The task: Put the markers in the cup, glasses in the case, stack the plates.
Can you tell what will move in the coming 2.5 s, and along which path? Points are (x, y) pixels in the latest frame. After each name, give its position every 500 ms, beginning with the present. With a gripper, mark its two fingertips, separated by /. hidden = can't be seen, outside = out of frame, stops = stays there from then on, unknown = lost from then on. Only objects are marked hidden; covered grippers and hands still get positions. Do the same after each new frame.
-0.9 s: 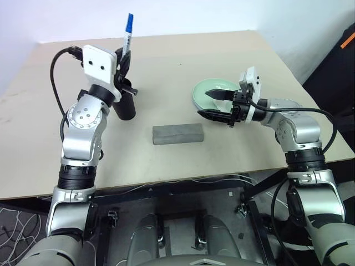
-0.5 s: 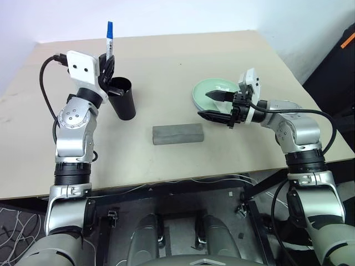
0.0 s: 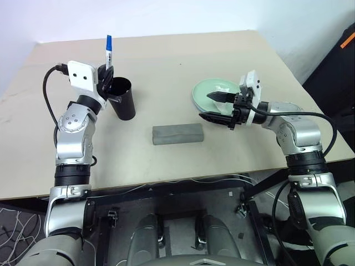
white marker with blue cap: (109, 63) (114, 83) hidden (124, 99) stops
left gripper: (105, 64)/(113, 66) (103, 69)/(116, 73) (97, 66)/(124, 74) (101, 74)/(127, 87) (114, 100)/(135, 117) (119, 118)/(136, 136)
right gripper: (207, 95)/(199, 114) (207, 95)/(199, 114) (208, 96)/(199, 114) (210, 98)/(202, 117) (221, 105)/(213, 124) (227, 110)/(218, 128)

